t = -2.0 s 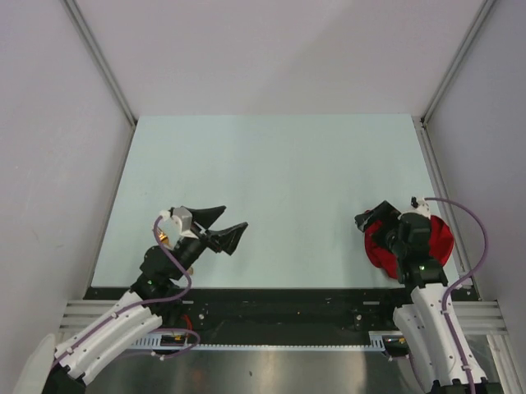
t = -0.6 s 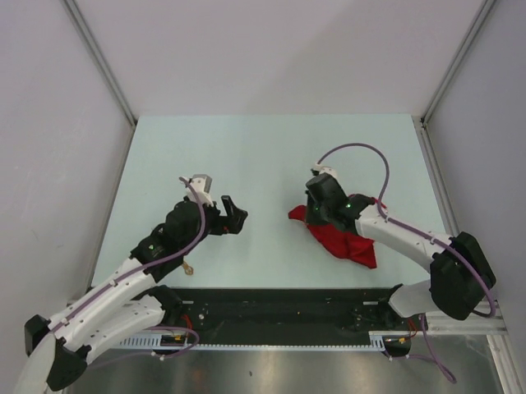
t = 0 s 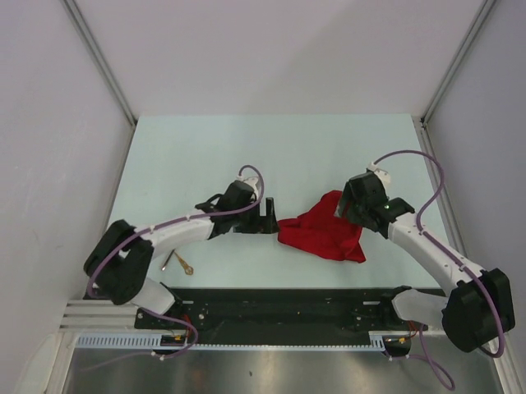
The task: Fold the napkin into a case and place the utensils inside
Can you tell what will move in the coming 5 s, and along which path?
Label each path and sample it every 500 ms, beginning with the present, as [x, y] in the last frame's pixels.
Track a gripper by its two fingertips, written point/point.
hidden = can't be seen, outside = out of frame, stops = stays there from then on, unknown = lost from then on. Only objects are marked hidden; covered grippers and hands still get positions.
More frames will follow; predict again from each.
red cloth napkin: [327, 231] [327, 231] [326, 221] [319, 205] [309, 213] [318, 219] stops
robot's left gripper: [255, 229]/[278, 229] [279, 237]/[292, 237] [285, 224]/[285, 224] [250, 169]/[250, 169] [264, 138]/[264, 138] [256, 140]/[277, 138] [259, 200]/[274, 199] [248, 237]/[261, 235] [249, 237]/[263, 236] [264, 215]/[278, 213] [264, 217]/[277, 215]
robot's right gripper: [339, 212]/[361, 220] [333, 229]/[353, 232] [349, 216]/[349, 216] [414, 176]/[414, 176] [381, 142]/[381, 142] [374, 157]/[387, 163] [362, 196]/[378, 204] [355, 193]/[367, 199] [349, 166]/[360, 171] [338, 135]/[354, 141] [295, 170]/[309, 172]

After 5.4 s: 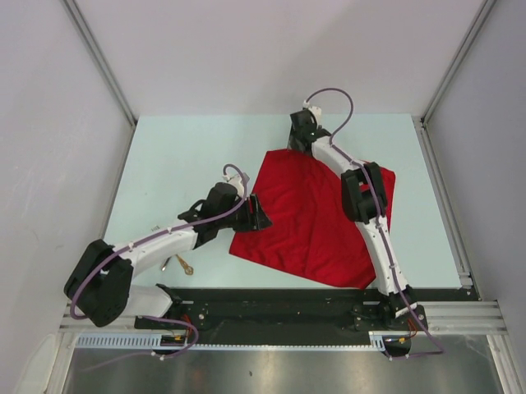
red cloth napkin: [318, 217] [317, 215] [317, 215] [317, 214] [317, 208] stops
robot's left gripper: [258, 224]/[271, 223] [257, 225]/[273, 223] [246, 228]/[263, 226] [249, 228]/[265, 226] [245, 226]/[261, 224] [241, 246]/[257, 244] [234, 253]/[250, 251] [235, 251]/[250, 249] [237, 249]/[252, 247] stops
robot's right gripper: [297, 145]/[310, 147] [330, 152]/[348, 157] [382, 183]/[397, 193] [382, 172]/[392, 178] [361, 136]/[365, 139] [382, 181]/[394, 193] [389, 240]/[400, 254] [350, 233]/[360, 243] [362, 235]/[370, 243] [342, 227]/[351, 231] [335, 229]/[341, 231]

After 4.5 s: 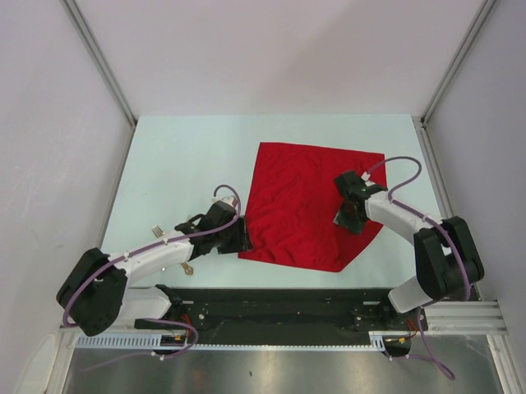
robot's left gripper: [238, 248]/[252, 246] [239, 248]/[252, 246] [238, 248]/[252, 247] [234, 252]/[251, 251] [233, 255]/[252, 253] [237, 256]/[251, 255] [245, 254]/[247, 253] [243, 244]/[243, 244] [245, 239]/[245, 239] stops
robot's right gripper: [341, 227]/[350, 231] [335, 229]/[341, 231] [342, 231]/[342, 231] [383, 257]/[383, 257] [395, 254]/[404, 269] [388, 248]/[398, 262] [390, 252]/[399, 267] [383, 256]/[392, 269] [377, 264]/[383, 272] [375, 267]/[381, 276] [378, 269]/[378, 269]

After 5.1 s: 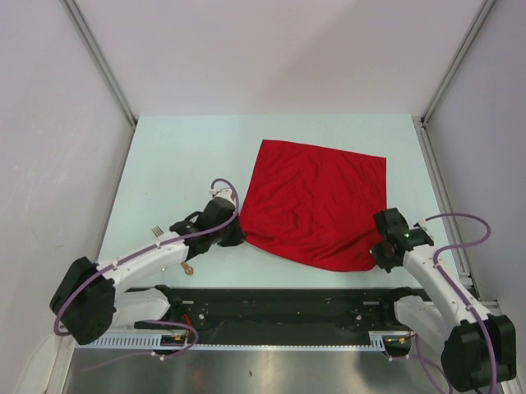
red cloth napkin: [317, 205] [313, 208] [310, 213] [311, 208] [311, 200] [310, 196] [311, 189] [310, 179] [302, 184] [297, 226] [294, 204]
robot's left gripper: [244, 237]/[244, 237] [240, 241]/[240, 241] [239, 251]/[239, 251] [248, 238]/[248, 238] [248, 218]/[248, 218] [248, 211]/[248, 211] [245, 198]/[245, 198] [232, 160]/[232, 160] [179, 159]/[179, 159] [232, 144]/[232, 144] [240, 135]/[240, 135]
robot's right gripper: [377, 261]/[377, 261] [380, 256]/[380, 256] [383, 256]/[383, 256] [383, 247]/[383, 247] [384, 230]/[384, 230] [385, 219]/[385, 219] [383, 207]/[383, 207] [405, 166]/[405, 166] [437, 183]/[437, 183] [391, 163]/[391, 163] [370, 154]/[370, 154]

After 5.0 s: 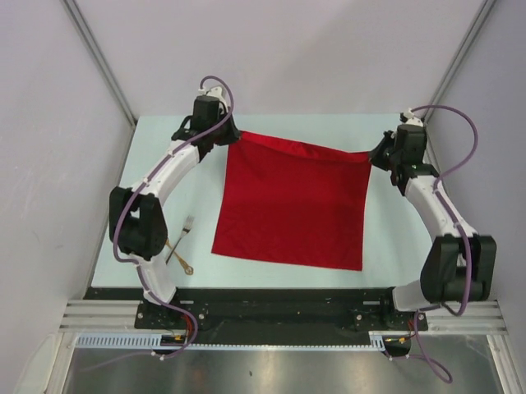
red cloth napkin: [294, 203] [293, 213] [290, 223] stops
robot's left gripper: [239, 135]/[239, 135] [231, 166]/[231, 166] [224, 211]/[224, 211] [225, 228]/[225, 228] [223, 238]/[223, 238] [223, 242]/[223, 242] stops
robot's right gripper: [371, 154]/[371, 154] [369, 167]/[369, 167] [363, 228]/[363, 228] [359, 244]/[359, 244] [362, 254]/[362, 254] [362, 257]/[362, 257] [360, 256]/[360, 256] [360, 256]/[360, 256] [360, 256]/[360, 256] [361, 259]/[362, 259] [360, 259]/[362, 261]

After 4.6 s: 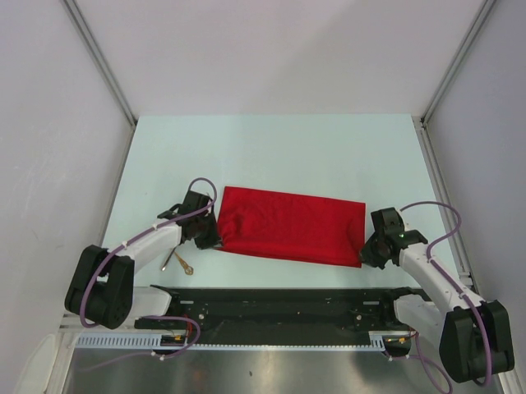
robot's left gripper: [221, 245]/[221, 245] [220, 244]/[220, 244] [218, 245]/[220, 245] [209, 233]/[222, 229] [225, 240]/[225, 240] [227, 216]/[233, 213] [237, 195]/[237, 195] [231, 194]/[239, 190] [260, 219]/[268, 220] [343, 241]/[352, 248] [314, 234]/[323, 239]
robot's right gripper: [361, 259]/[362, 260] [360, 259]/[362, 261] [360, 260]/[364, 263] [356, 248]/[370, 260] [355, 245]/[360, 249] [361, 217]/[368, 222] [358, 204]/[361, 206] [355, 195]/[364, 200] [362, 203]/[373, 209] [393, 199]/[413, 219] [364, 227]/[381, 237]

